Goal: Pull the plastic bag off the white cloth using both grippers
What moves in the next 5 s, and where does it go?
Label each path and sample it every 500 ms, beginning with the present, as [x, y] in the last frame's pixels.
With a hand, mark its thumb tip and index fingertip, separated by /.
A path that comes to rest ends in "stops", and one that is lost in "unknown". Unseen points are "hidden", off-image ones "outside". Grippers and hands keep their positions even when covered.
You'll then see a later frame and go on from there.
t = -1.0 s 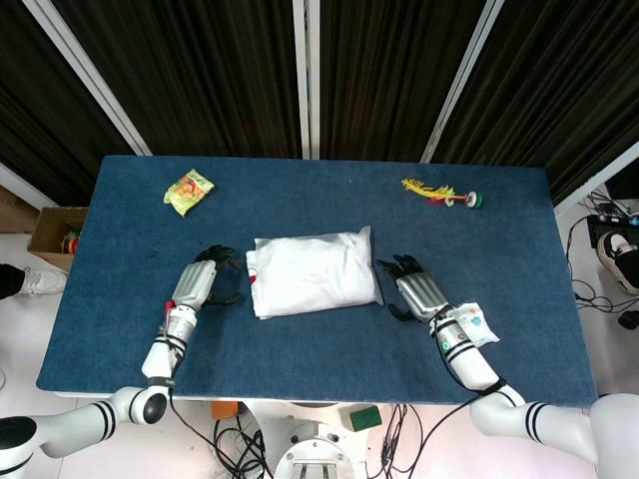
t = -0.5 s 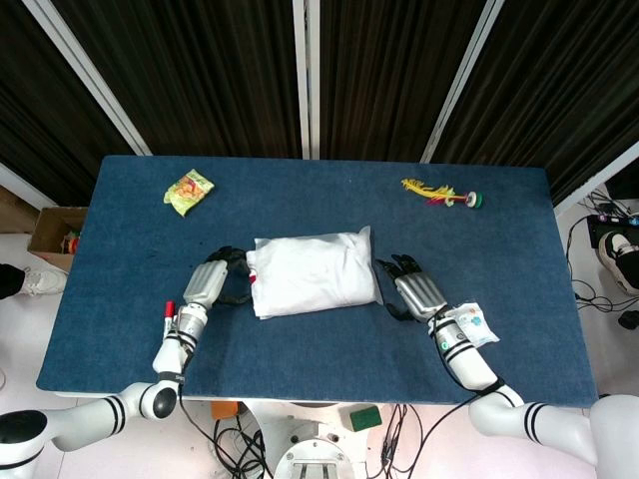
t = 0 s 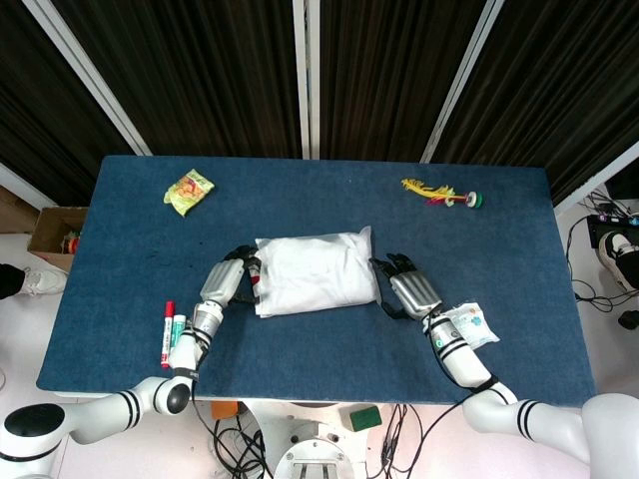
white cloth: [315, 273] [318, 271] [319, 275] [319, 275] [317, 276] [318, 278] [317, 277] [306, 271] [283, 266] [263, 273] [261, 275]
translucent plastic bag: [316, 272] [319, 270] [322, 274] [323, 274] [321, 275] [321, 277] [323, 276] [343, 274] [385, 276] [422, 272] [414, 275]
left robot hand: [258, 300]/[261, 265] [263, 295]/[267, 264] [266, 300]/[267, 272] [267, 300]/[267, 277] [265, 296]/[264, 281] [264, 294]/[263, 282] [262, 294]/[261, 282] [245, 291]/[242, 281] [207, 286]/[205, 276] [185, 285]/[182, 275] [160, 292]/[150, 235]
right robot hand: [381, 303]/[370, 259] [373, 301]/[360, 257] [393, 300]/[382, 252] [392, 268]/[377, 223] [371, 244]/[359, 219] [363, 235]/[356, 221] [370, 236]/[365, 223] [398, 240]/[393, 226] [447, 247]/[445, 236] [486, 255]/[485, 244] [480, 274]/[482, 222]

